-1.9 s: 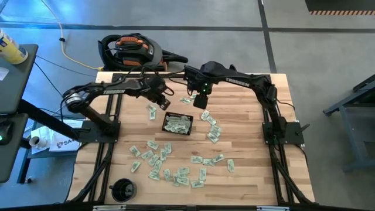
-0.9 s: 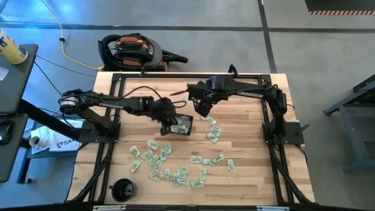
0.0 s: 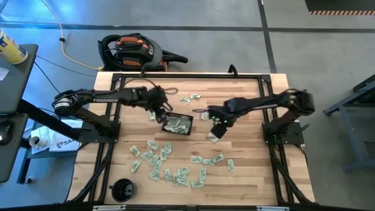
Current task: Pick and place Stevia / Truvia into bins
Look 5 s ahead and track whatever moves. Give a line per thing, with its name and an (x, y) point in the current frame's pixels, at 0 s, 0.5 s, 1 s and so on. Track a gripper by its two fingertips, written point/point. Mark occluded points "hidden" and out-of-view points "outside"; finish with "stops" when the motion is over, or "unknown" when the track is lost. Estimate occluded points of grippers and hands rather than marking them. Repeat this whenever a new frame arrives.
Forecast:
green sweetener packet: (231, 165) (231, 165) hidden hidden hidden hidden (182, 125) stops
robot's left gripper: (163, 106)/(166, 112) (158, 101)/(162, 106) (161, 100)/(165, 106) (160, 102)/(163, 107) (159, 105)/(162, 111) (146, 102)/(150, 107) (141, 109)/(146, 113) (148, 107)/(150, 114) (149, 103)/(150, 110) (150, 101)/(150, 108) (150, 106)/(150, 110)
robot's right gripper: (220, 131)/(224, 127) (231, 156)/(235, 150) (226, 169)/(232, 166) (231, 166)/(234, 165) (215, 149)/(215, 149) (186, 125)/(186, 124) (188, 121)/(192, 114) (205, 134)/(208, 124) (213, 133)/(216, 123) (233, 129)/(240, 121) (232, 129)/(239, 122)

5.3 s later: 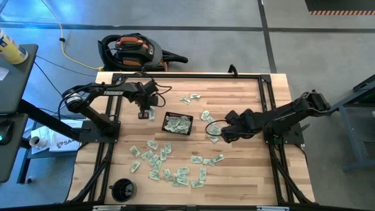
green sweetener packet: (151, 108) hidden (178, 122) stops
robot's left gripper: (148, 107)/(148, 107) (162, 101)/(162, 101) (175, 121)/(175, 123) (157, 112)/(158, 119) (146, 117)/(148, 122) (149, 116)/(151, 121) (141, 110)/(143, 115) (141, 104)/(144, 108) (144, 111)/(148, 113) (145, 109)/(151, 111) (150, 110)/(155, 113)
robot's right gripper: (229, 127)/(237, 120) (217, 123)/(225, 118) (213, 127)/(221, 123) (212, 132)/(220, 127) (219, 154)/(223, 146) (217, 165)/(218, 155) (225, 155)/(225, 154) (195, 121)/(195, 120) (183, 125)/(186, 121) (196, 124)/(202, 115) (197, 123)/(204, 114)

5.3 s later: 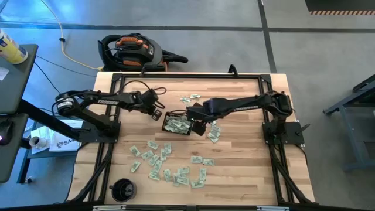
green sweetener packet: (195, 96) (195, 96) (195, 96) (195, 96) (195, 96) (195, 96) (195, 96) hidden hidden hidden (180, 121)
robot's left gripper: (156, 109)/(156, 109) (173, 107)/(174, 108) (173, 122)/(174, 125) (173, 110)/(176, 118) (157, 99)/(161, 107) (156, 98)/(161, 104) (154, 98)/(160, 103) (153, 97)/(159, 103) (147, 100)/(152, 107) (147, 107)/(151, 115) (147, 105)/(151, 113)
robot's right gripper: (200, 123)/(206, 114) (209, 117)/(217, 108) (207, 120)/(215, 112) (206, 129)/(214, 122) (201, 102)/(208, 95) (199, 101)/(201, 93) (197, 99)/(198, 91) (201, 100)/(201, 100) (185, 110)/(185, 110) (186, 122)/(187, 117) (196, 117)/(199, 107)

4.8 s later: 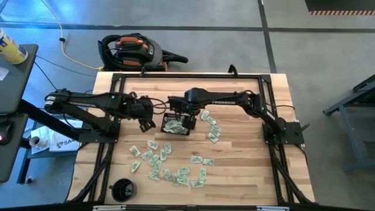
black mesh bin: (176, 124) (176, 124) (176, 124) (176, 124) (176, 124) (176, 124) (176, 124) (175, 123) (168, 123) stops
green sweetener packet: hidden hidden (185, 100) (185, 100) (185, 100) (185, 100) hidden hidden (175, 125) stops
robot's left gripper: (146, 108)/(150, 116) (164, 93)/(166, 101) (184, 94)/(184, 101) (183, 96)/(183, 103) (184, 97)/(184, 104) (182, 95)/(182, 95) (175, 103)/(175, 103) (168, 125)/(168, 126) (166, 116)/(168, 123) (162, 116)/(165, 122) (161, 114)/(164, 119)
robot's right gripper: (192, 117)/(195, 108) (207, 113)/(210, 103) (232, 108)/(240, 101) (235, 107)/(242, 101) (234, 106)/(240, 100) (234, 105)/(241, 99) (223, 102)/(230, 95) (219, 114)/(224, 107) (212, 121)/(215, 113) (204, 120)/(204, 112) (203, 114)/(203, 109)

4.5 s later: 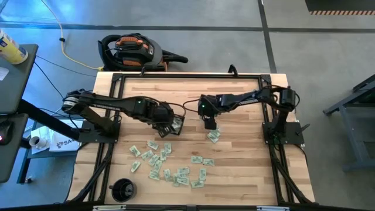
green sweetener packet: (204, 115) (203, 115) hidden hidden hidden hidden (169, 124) stops
robot's left gripper: (162, 116)/(165, 122) (161, 114)/(164, 119) (149, 118)/(153, 124) (134, 139)/(140, 143) (134, 146)/(139, 149) (124, 152)/(130, 154) (133, 152)/(139, 152) (133, 149)/(138, 149) (143, 130)/(144, 131) (167, 113)/(168, 114) (157, 123)/(162, 127)
robot's right gripper: (204, 120)/(204, 112) (203, 114)/(203, 109) (190, 106)/(190, 105) (171, 122)/(171, 121) (186, 124)/(186, 114) (205, 120)/(208, 111) (210, 98)/(217, 91) (209, 94)/(215, 86) (211, 92)/(217, 84) (215, 91)/(220, 83) (212, 98)/(217, 89)

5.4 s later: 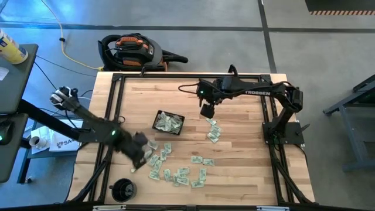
green sweetener packet: (135, 166) hidden hidden hidden hidden hidden hidden hidden (167, 121) stops
robot's left gripper: (139, 152)/(142, 158) (135, 163)/(139, 168) (133, 165)/(138, 170) (129, 163)/(138, 170) (132, 164)/(140, 171) (136, 163)/(139, 166) (135, 143)/(135, 144) (164, 116)/(165, 117) (161, 121)/(164, 125) (156, 127)/(160, 130) (146, 133)/(151, 136)
robot's right gripper: (205, 107)/(209, 98) (205, 106)/(210, 98) (205, 108)/(209, 100) (205, 108)/(210, 100) (205, 108)/(210, 100) (206, 106)/(210, 98) (206, 104)/(210, 95) (207, 103)/(211, 94) (210, 104)/(214, 95) (211, 113)/(216, 105) (210, 120)/(214, 112)

